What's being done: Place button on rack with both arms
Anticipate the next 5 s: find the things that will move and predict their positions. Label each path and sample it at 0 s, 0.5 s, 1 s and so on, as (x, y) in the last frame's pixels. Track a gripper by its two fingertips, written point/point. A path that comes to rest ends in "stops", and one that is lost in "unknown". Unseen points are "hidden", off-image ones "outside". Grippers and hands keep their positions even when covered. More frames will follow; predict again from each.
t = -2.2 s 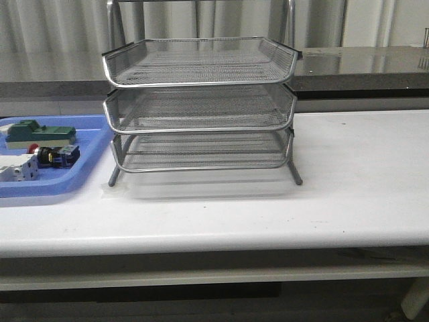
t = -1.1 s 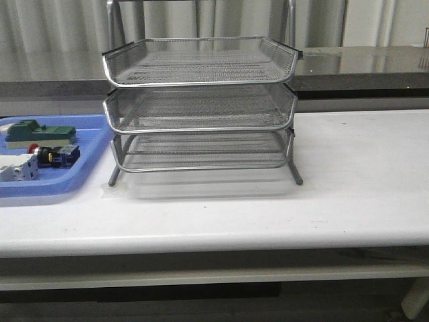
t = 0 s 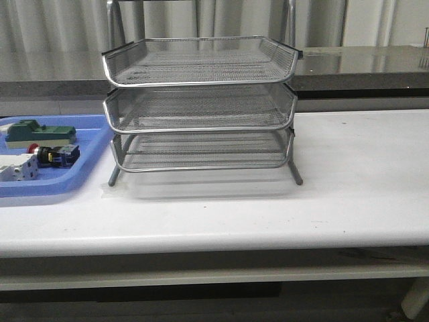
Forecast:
silver mesh rack tray: (200, 109) (200, 109) (200, 109) (200, 109) (200, 109) (200, 109) (200, 109) (199, 110) (198, 117) (198, 131) (198, 134)
robot's right gripper: outside outside (387, 41)/outside (319, 73)/(350, 108) (282, 100)/(307, 131) (269, 100)/(291, 129) (266, 111)/(278, 129) (265, 121)/(269, 128) (267, 141)/(271, 148) (288, 172)/(293, 179) (289, 171)/(304, 191)

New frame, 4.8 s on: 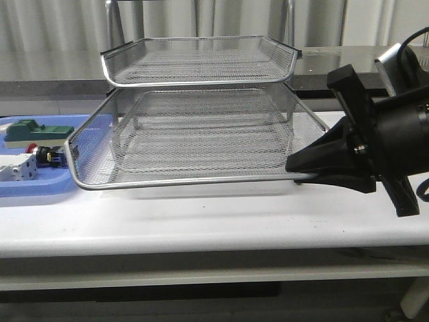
robot's right gripper: (291, 172)/(296, 180) (283, 168)/(310, 204) (301, 152)/(333, 186) (377, 128)/(422, 155) outside outside outside outside stops

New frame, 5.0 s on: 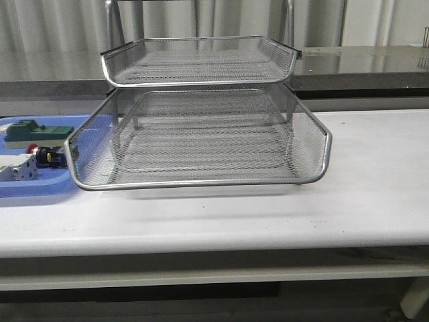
red-capped push button: (54, 156) (54, 156) (54, 156) (54, 156) (54, 156) (54, 156) (54, 156) (54, 156) (52, 156) (49, 155) (49, 120)
robot's left gripper: outside outside outside outside outside (19, 83)/(32, 99) (51, 122)/(60, 138) (52, 134)/(59, 151) (56, 152)/(62, 168) (57, 156)/(61, 167) (55, 118)/(61, 126)

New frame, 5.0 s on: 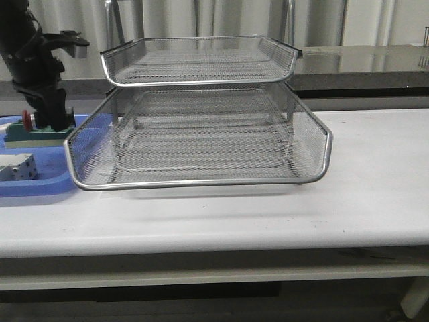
red-capped push button: (49, 120) (40, 60) hidden (153, 19) (185, 73) (209, 125) (209, 129) (210, 133) (210, 137) stops
robot's left gripper: (55, 118)/(61, 126) (41, 55)/(52, 62) outside (126, 0)/(137, 6) (211, 86)/(222, 95) (229, 120)/(239, 132) (225, 122)/(241, 140) (221, 97)/(239, 114) outside outside outside

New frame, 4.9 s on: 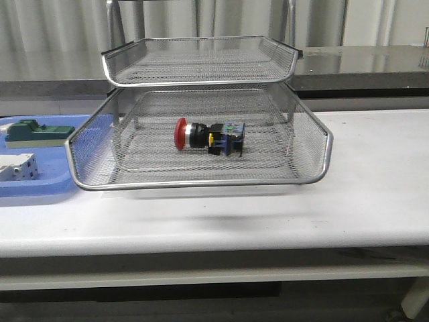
red-capped push button: (210, 137) (210, 137) (210, 137) (210, 137) (210, 137) (210, 137) (210, 137) (210, 137) (210, 137) (210, 133) (210, 120)
silver mesh rack tray: (198, 135) (198, 135) (198, 135) (198, 135) (198, 135) (198, 135) (198, 135) (198, 135) (198, 135) (199, 132) (199, 121)
robot's right gripper: outside outside outside outside outside outside (396, 139)/(396, 139) (250, 192)/(250, 192) (211, 253)/(211, 253) (227, 239)/(227, 239) (238, 197)/(238, 197)

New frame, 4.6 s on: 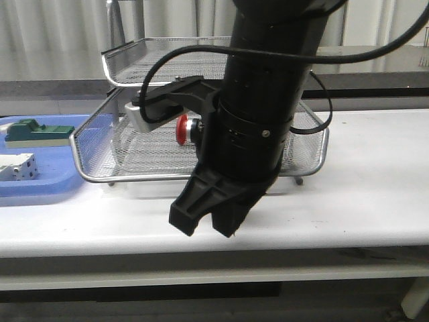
red-capped push button: (210, 132) (209, 117) (208, 103) stops
silver mesh rack tray: (199, 131) (199, 119) (200, 107) stops
robot's right gripper: (224, 230)/(224, 230) (248, 188)/(248, 188) (247, 156)/(247, 156) (251, 154)/(251, 154) (267, 128)/(267, 128) (399, 84)/(399, 84) outside outside outside outside outside

